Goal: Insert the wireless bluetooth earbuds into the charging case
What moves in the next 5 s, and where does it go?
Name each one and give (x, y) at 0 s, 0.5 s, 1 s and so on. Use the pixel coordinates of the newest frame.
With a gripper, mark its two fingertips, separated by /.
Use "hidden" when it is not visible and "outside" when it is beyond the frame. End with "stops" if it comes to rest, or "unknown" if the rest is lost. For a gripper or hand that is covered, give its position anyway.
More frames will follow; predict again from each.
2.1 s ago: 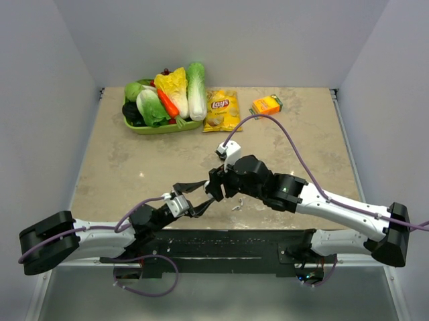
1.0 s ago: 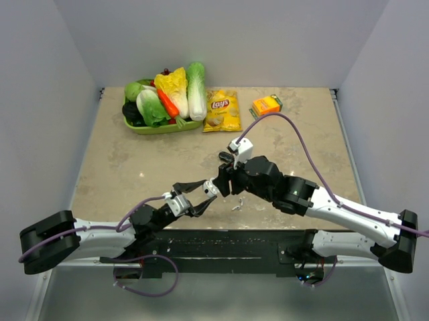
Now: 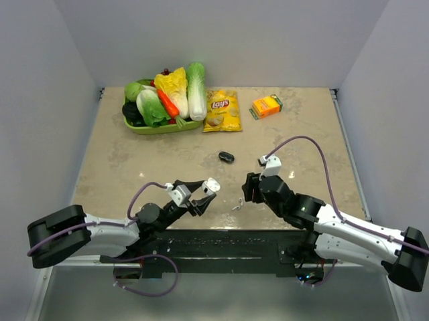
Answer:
white charging case: (211, 186) (216, 195) (217, 195) (216, 195) (216, 195) (218, 196) (222, 195) (225, 195) (228, 194) (224, 194) (222, 194)
robot's left gripper: (206, 182)/(216, 193) (213, 189)/(220, 203) (213, 189)/(220, 203) (212, 188)/(220, 202) (212, 189)/(220, 203) (213, 189)/(221, 203) (210, 183)/(224, 205) (205, 175)/(220, 198) (222, 185)/(225, 212) (227, 185)/(227, 203) (229, 187)/(229, 201)
robot's right gripper: (243, 186)/(256, 184) (223, 175)/(237, 171) (217, 182)/(228, 178) (217, 188)/(226, 186) (217, 189)/(222, 187) (221, 189)/(222, 188) (225, 185)/(226, 184) (227, 183)/(227, 183) (228, 178)/(229, 177) (231, 178)/(231, 177) (228, 179)/(228, 178)

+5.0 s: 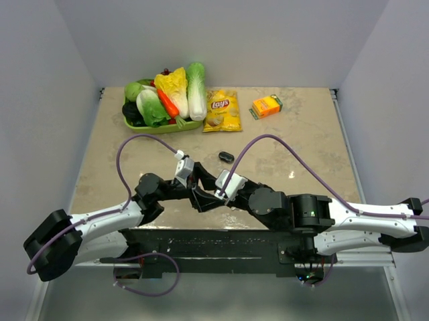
white charging case: (222, 194) (221, 194) (221, 194) (220, 193) (220, 190) (211, 192) (205, 189) (206, 189) stops
robot's left gripper: (229, 187)/(228, 201) (230, 186)/(229, 202) (230, 191)/(229, 198) (229, 193)/(228, 199) (224, 193)/(224, 199) (214, 195)/(217, 202) (209, 189)/(212, 196) stops
robot's right gripper: (228, 179)/(228, 178) (226, 180)/(226, 180) (225, 181)/(225, 180) (223, 183)/(224, 180) (235, 166)/(249, 156) (242, 192)/(250, 189) (233, 197)/(244, 194) (234, 197)/(243, 195) (234, 198)/(242, 197) stops

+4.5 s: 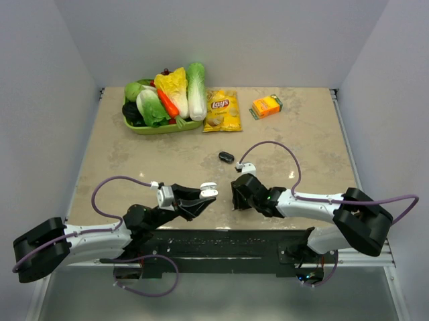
white charging case: (208, 190) (209, 190) (209, 191) (209, 190) (209, 185) (211, 179) (209, 178) (207, 182) (206, 184) (207, 184) (210, 186)
robot's left gripper: (212, 190)/(215, 197) (212, 190)/(215, 197) (213, 191)/(215, 197) (213, 191)/(216, 197) (211, 188)/(214, 194) (212, 177)/(216, 183) (214, 179)/(217, 185) (210, 185)/(213, 190) stops
robot's right gripper: (233, 201)/(241, 199) (235, 201)/(241, 200) (238, 199)/(240, 198) (232, 182)/(235, 181) (239, 162)/(242, 161) (254, 142)/(257, 142) (242, 140)/(245, 141) (237, 162)/(239, 162) (236, 162)/(239, 163) (236, 163)/(239, 163) (238, 160)/(241, 160)

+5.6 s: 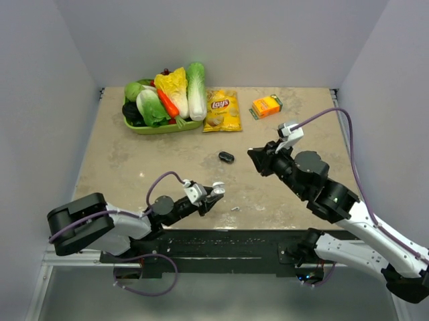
white charging case: (217, 189) (230, 175) (235, 158) (237, 152) (235, 146) (235, 146) (237, 147) stops
white earbud: (251, 150) (250, 143) (259, 139) (259, 140) (256, 144) (251, 144) (247, 143) stops
robot's left gripper: (220, 188)/(223, 194) (234, 175)/(237, 181) (238, 157)/(242, 165) (241, 153)/(245, 161) (238, 144)/(242, 151) (239, 146)/(244, 153) (241, 147)/(245, 154) stops
robot's right gripper: (249, 150)/(252, 149) (249, 144)/(252, 143) (256, 138)/(258, 136) (254, 142)/(256, 139) (254, 144)/(256, 142) (250, 144)/(252, 141) (244, 144)/(246, 141) stops

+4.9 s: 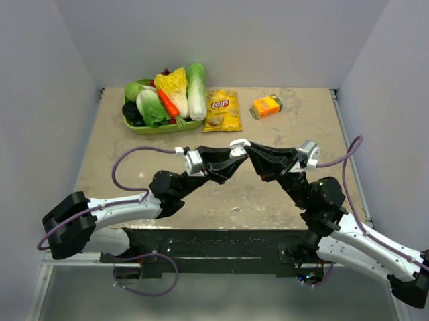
white charging case: (239, 148) (239, 147) (239, 146) (237, 148) (234, 151) (234, 151) (232, 152) (224, 156) (215, 162) (215, 192) (214, 215)
white earbud: (247, 145) (245, 146) (244, 146) (242, 149) (239, 152) (239, 152) (237, 152) (228, 156) (219, 163) (219, 193) (219, 218)
robot's left gripper: (243, 147)/(247, 154) (243, 147)/(247, 154) (242, 145)/(247, 152) (241, 146)/(246, 153) (238, 151)/(242, 158) (237, 151)/(241, 158) (237, 151)/(242, 158) (231, 148)/(235, 154) (219, 163)/(222, 170) (219, 203)/(218, 211) (219, 217)/(216, 225)
robot's right gripper: (244, 146)/(246, 144) (245, 147)/(247, 144) (241, 151)/(248, 144) (247, 147)/(258, 138) (246, 150)/(257, 143) (245, 150)/(256, 144) (240, 152)/(251, 145) (252, 152)/(263, 144) (235, 172)/(247, 167) (239, 182)/(251, 178) (240, 183)/(252, 179)

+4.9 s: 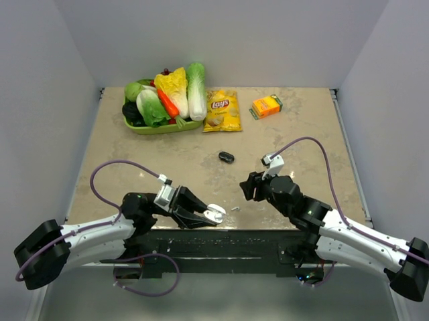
white charging case: (214, 213) (214, 213) (213, 207) (215, 191) (216, 177) (219, 168) (223, 161) (226, 159) stops
white earbud: (219, 216) (218, 215) (217, 209) (219, 192) (221, 177) (224, 168) (228, 161) (231, 158) (232, 158) hidden hidden
robot's left gripper: (219, 215)/(216, 223) (219, 220)/(216, 228) (219, 211)/(217, 219) (215, 184)/(217, 192) (221, 177)/(222, 185) (224, 169)/(226, 177) (226, 159)/(229, 167) (231, 159)/(234, 167) stops
robot's right gripper: (240, 183)/(252, 179) (240, 183)/(252, 179) (243, 181)/(254, 178) (251, 165)/(260, 159) (235, 174)/(242, 166) (231, 173)/(240, 163) (232, 165)/(241, 155) (233, 159)/(243, 149) (228, 159)/(236, 151) stops

